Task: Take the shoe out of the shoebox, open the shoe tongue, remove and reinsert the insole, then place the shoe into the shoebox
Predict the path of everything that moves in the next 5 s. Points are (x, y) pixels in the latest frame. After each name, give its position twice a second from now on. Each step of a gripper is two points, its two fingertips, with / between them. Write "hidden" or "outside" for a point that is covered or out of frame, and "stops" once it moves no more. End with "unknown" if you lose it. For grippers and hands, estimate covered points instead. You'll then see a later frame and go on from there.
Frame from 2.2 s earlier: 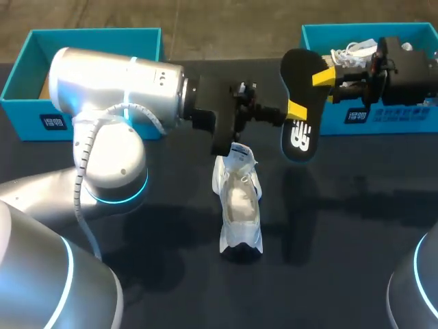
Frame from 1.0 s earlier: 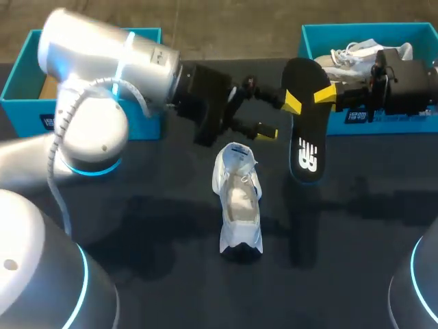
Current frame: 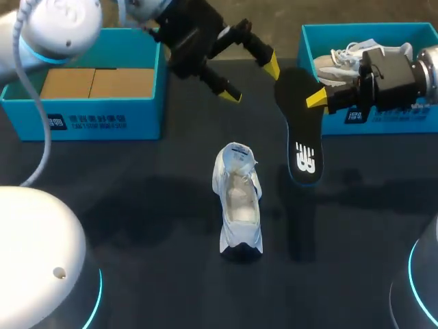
black insole with blue underside: (300, 123) (298, 123) (297, 122) (299, 117) (297, 116) (299, 114) (301, 112) (306, 109) (308, 105) (305, 94) (299, 82)
robot's left gripper: (276, 76)/(241, 97) (291, 64)/(249, 78) (302, 56)/(255, 66) (314, 59)/(264, 65) (318, 58)/(268, 61) (322, 55)/(271, 61) (314, 51)/(264, 65) (293, 46)/(248, 70) (270, 53)/(234, 82) (256, 57)/(234, 89) (255, 56)/(248, 90)
robot's right gripper: (307, 105)/(308, 107) (304, 106)/(304, 107) (303, 106)/(303, 107) (305, 100)/(305, 102) (304, 98)/(304, 99) (306, 96)/(306, 98) (307, 95)/(307, 96) (312, 92)/(312, 93) (314, 89)/(314, 90) (314, 79)/(314, 80) (306, 64)/(306, 65)

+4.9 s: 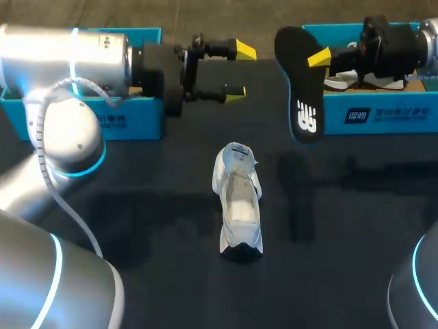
black insole with blue underside: (302, 82) (288, 83) (278, 87) (278, 87) (278, 86) (273, 101) (267, 113) (263, 119) (263, 119) (251, 114) (238, 122)
robot's left gripper: (255, 57)/(246, 90) (260, 57)/(261, 89) (272, 67)/(272, 85) (277, 74)/(277, 84) (282, 81)/(282, 83) (279, 90)/(279, 93) (269, 108)/(269, 110) (267, 110)/(267, 113) (267, 110)/(267, 113) (256, 103)/(256, 106) (242, 115)/(242, 118)
robot's right gripper: (309, 65)/(308, 66) (294, 66)/(294, 67) (284, 69)/(284, 71) (281, 68)/(281, 70) (282, 68)/(282, 72) (299, 69)/(302, 90) (315, 76)/(319, 87) (315, 77)/(320, 88) (314, 80)/(319, 90) (314, 91)/(318, 84) (314, 106)/(314, 92)

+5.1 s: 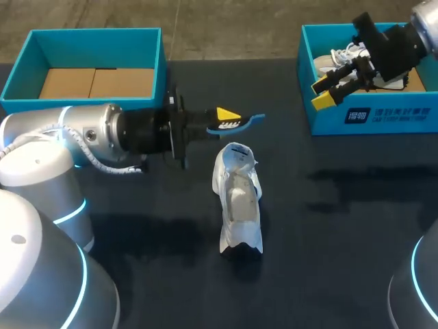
black insole with blue underside: (236, 125) (233, 130) (237, 137) (234, 146) (233, 155) (233, 164) (234, 172) (234, 180) (233, 185) (238, 190) (240, 197)
robot's left gripper: (241, 118)/(241, 121) (237, 126)/(238, 129) (241, 132)/(242, 135) (237, 145)/(238, 148) (234, 149)/(235, 152) (238, 156)/(238, 159) (235, 169)/(235, 172) (235, 178)/(235, 181) (234, 184)/(234, 187) (241, 189)/(241, 192) (241, 196)/(241, 199)
robot's right gripper: (314, 106)/(314, 92) (318, 114)/(319, 94) (319, 152)/(318, 124) (292, 179)/(289, 149) (286, 186)/(285, 156) (287, 192)/(284, 157) (282, 202)/(278, 166) (267, 211)/(264, 175) (261, 207)/(260, 171) (272, 206)/(269, 170) (276, 206)/(273, 170)

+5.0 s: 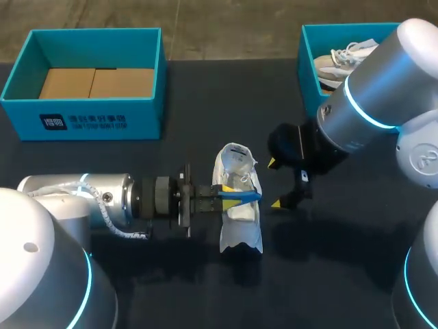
robot's left gripper: (241, 196)/(241, 199) (241, 195)/(241, 197) (242, 185)/(243, 188) (242, 190)/(242, 193) (246, 196)/(246, 199) (247, 198)/(247, 201) (244, 200)/(244, 203) (243, 198)/(243, 202) (243, 197)/(244, 203) (244, 208)/(244, 210) (247, 210)/(247, 213)

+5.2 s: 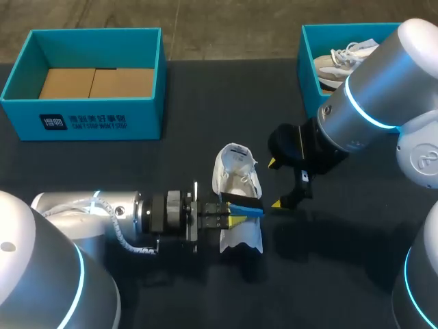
black insole with blue underside: (242, 205) (240, 204) (240, 206) (240, 207) (237, 205) (237, 206) (241, 211) (242, 215) (242, 218) (239, 214) (238, 210)
robot's left gripper: (246, 214)/(246, 216) (242, 211)/(242, 213) (245, 203)/(245, 205) (239, 209)/(239, 212) (238, 198)/(238, 201) (238, 211)/(238, 213) (245, 216)/(245, 219) (247, 211)/(247, 213) (243, 222)/(243, 225) (239, 224)/(239, 226) (237, 215)/(237, 218)

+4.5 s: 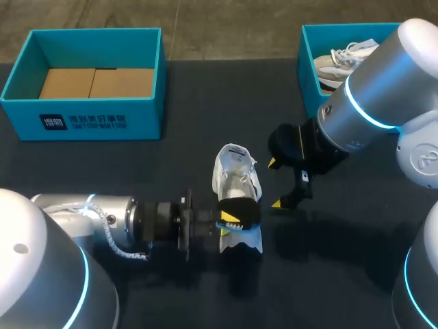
black insole with blue underside: (239, 214) (238, 210) (238, 206) (237, 203) (237, 203) (237, 202) (238, 198) (240, 198) (241, 200) (240, 198) (241, 196)
robot's left gripper: (239, 224)/(239, 226) (237, 215)/(237, 218) (240, 211)/(240, 213) (238, 207)/(238, 209) (241, 203)/(241, 208) (236, 204)/(236, 210) (237, 206)/(237, 208) (235, 202)/(235, 204) (236, 197)/(235, 213) (232, 208)/(232, 209) (234, 198)/(233, 205)

